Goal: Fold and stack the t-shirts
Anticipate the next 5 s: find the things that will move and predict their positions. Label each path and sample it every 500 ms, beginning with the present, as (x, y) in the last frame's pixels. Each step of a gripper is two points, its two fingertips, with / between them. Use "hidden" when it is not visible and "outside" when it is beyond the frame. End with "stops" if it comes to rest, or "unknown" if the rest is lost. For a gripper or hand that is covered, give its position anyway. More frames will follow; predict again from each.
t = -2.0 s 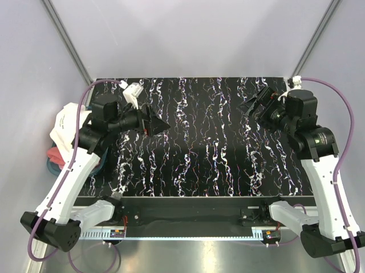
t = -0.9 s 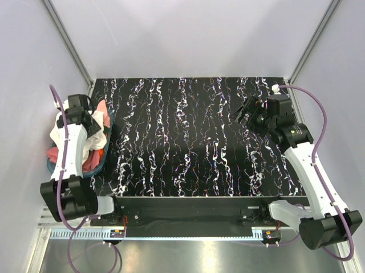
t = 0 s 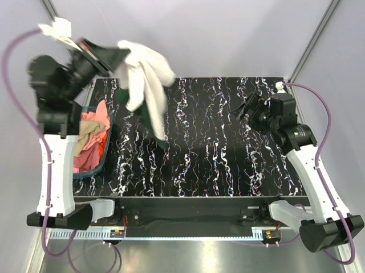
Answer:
cream and green Charlie Brown t-shirt: (145, 88) (178, 123) (185, 131) (185, 131) (185, 131) (194, 136) (203, 145) (207, 147) (224, 114) (224, 115) (217, 132)
robot's left gripper: (129, 48)/(129, 48) (148, 128)/(160, 125) (145, 145)/(158, 141) (146, 142)/(158, 137) (156, 124)/(156, 124) (145, 104)/(154, 101) (157, 144)/(168, 141) (169, 148)/(169, 148) (140, 67)/(140, 67) (147, 93)/(147, 93) (147, 119)/(147, 119)
robot's right gripper: (233, 113)/(248, 122) (226, 133)/(238, 141) (196, 159)/(208, 162) (201, 164)/(213, 167) (207, 163)/(207, 163) (227, 123)/(227, 123) (237, 136)/(237, 136) (238, 136)/(238, 136) (303, 98)/(303, 98) (280, 90)/(280, 90) (236, 104)/(244, 105)

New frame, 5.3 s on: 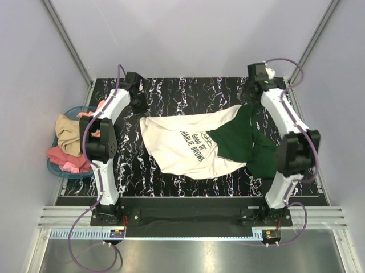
cream and green Charlie Brown t-shirt: (212, 144) (212, 144) (212, 144) (212, 144) (213, 141) (224, 122) (221, 121) (210, 135) (209, 135) (209, 135) (206, 137)
robot's left gripper: (148, 116)/(148, 116) (151, 115)/(151, 115) (152, 117)/(152, 117) (152, 117)/(152, 117) (152, 118)/(152, 118) (151, 59)/(151, 59) (154, 132)/(156, 132) (146, 162)/(154, 159) (153, 165)/(158, 163) (158, 164)/(161, 162) (150, 165)/(150, 165)
robot's right gripper: (242, 100)/(253, 105) (249, 156)/(255, 163) (247, 156)/(251, 162) (248, 159)/(252, 165) (257, 152)/(257, 152) (324, 52)/(324, 52) (310, 108)/(310, 108) (285, 144)/(285, 144) (282, 142)/(282, 142) (281, 142)/(281, 142) (285, 142)/(285, 142)

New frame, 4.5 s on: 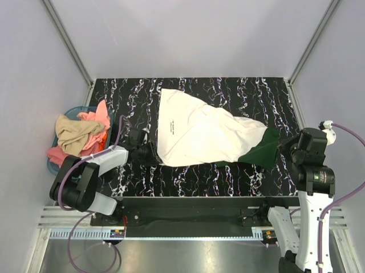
cream and green Charlie Brown t-shirt: (209, 135) (206, 137) (203, 139) (202, 140) (202, 140) (202, 140) (202, 140) (202, 140) (203, 139) (206, 123) (210, 110)
robot's left gripper: (158, 164)/(161, 162) (150, 165)/(150, 165) (137, 157)/(147, 154) (144, 169)/(150, 167) (141, 175)/(149, 173) (141, 173)/(149, 170) (143, 177)/(149, 174) (144, 176)/(150, 174) (150, 173)/(150, 173) (144, 98)/(144, 98) (101, 76)/(101, 76)
robot's right gripper: (281, 142)/(281, 142) (285, 142)/(285, 142) (285, 142)/(285, 142) (283, 141)/(283, 141) (283, 141)/(283, 141) (282, 141)/(282, 141) (281, 141)/(281, 141) (280, 143)/(280, 143) (280, 143)/(280, 143) (294, 98)/(294, 98) (354, 64)/(354, 64)

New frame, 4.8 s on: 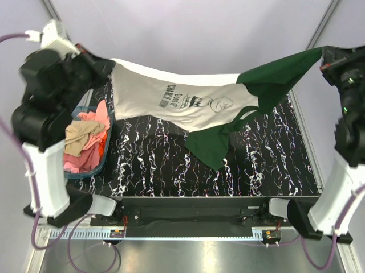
cream and green Charlie Brown t-shirt: (210, 102) (211, 126) (217, 116) (225, 76) (224, 104) (222, 165) (220, 158) (200, 147) (198, 145) (197, 143) (197, 147)
robot's left gripper: (113, 61)/(113, 61) (93, 82)/(93, 82) (142, 52)/(142, 52) (134, 44)/(134, 44) (126, 66)/(126, 66) (97, 83)/(97, 83) (144, 96)/(144, 96) (148, 82)/(148, 82) (147, 74)/(147, 74) (144, 84)/(144, 84) (138, 91)/(138, 91)
robot's right gripper: (328, 47)/(328, 47) outside (299, 26)/(299, 26) (334, 6)/(334, 6) outside outside (297, 69)/(297, 69) (265, 78)/(265, 78) (262, 69)/(262, 69) (260, 91)/(260, 91) (258, 112)/(258, 112)

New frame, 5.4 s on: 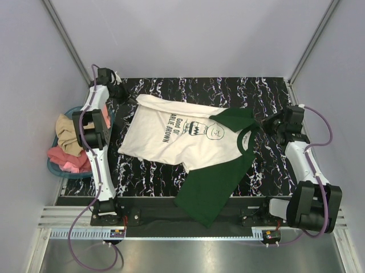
cream and green Charlie Brown t-shirt: (197, 149) (199, 143) (202, 128) (208, 98) (216, 91) (234, 99) (221, 159) (210, 147) (200, 138) (198, 136) (197, 138)
robot's left gripper: (136, 102)/(136, 102) (135, 106)/(135, 106) (129, 51)/(129, 51) (126, 34)/(126, 34) (130, 57)/(130, 57) (118, 54)/(118, 54) (96, 64)/(96, 64) (114, 60)/(114, 60) (146, 77)/(146, 77) (148, 77)/(148, 77) (142, 81)/(142, 81)
robot's right gripper: (257, 120)/(257, 120) (258, 124)/(258, 124) (297, 14)/(297, 14) outside (316, 10)/(316, 10) outside outside (334, 25)/(334, 25) (275, 77)/(275, 77) (267, 78)/(267, 78) (267, 91)/(267, 91)

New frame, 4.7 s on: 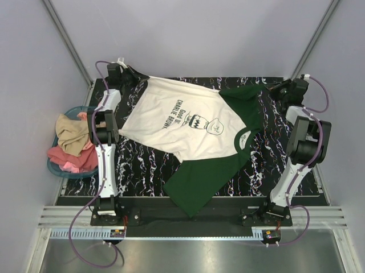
cream and green Charlie Brown t-shirt: (198, 136) (196, 139) (194, 142) (194, 143) (194, 144) stops
robot's left gripper: (147, 77)/(147, 77) (140, 85)/(140, 85) (141, 92)/(141, 92) (138, 96)/(138, 96) (137, 98)/(137, 98) (136, 100)/(136, 100) (136, 101)/(136, 101) (135, 102)/(135, 102) (136, 103)/(136, 103) (133, 103)/(135, 101) (145, 98)/(148, 95)
robot's right gripper: (265, 86)/(265, 86) (265, 100)/(265, 100) (246, 127)/(246, 127) (249, 129)/(249, 129) (250, 130)/(250, 130) (245, 142)/(245, 142) (242, 158)/(242, 158) (240, 162)/(240, 162) (240, 168)/(240, 168) (244, 153)/(247, 159) (251, 127)/(252, 128)

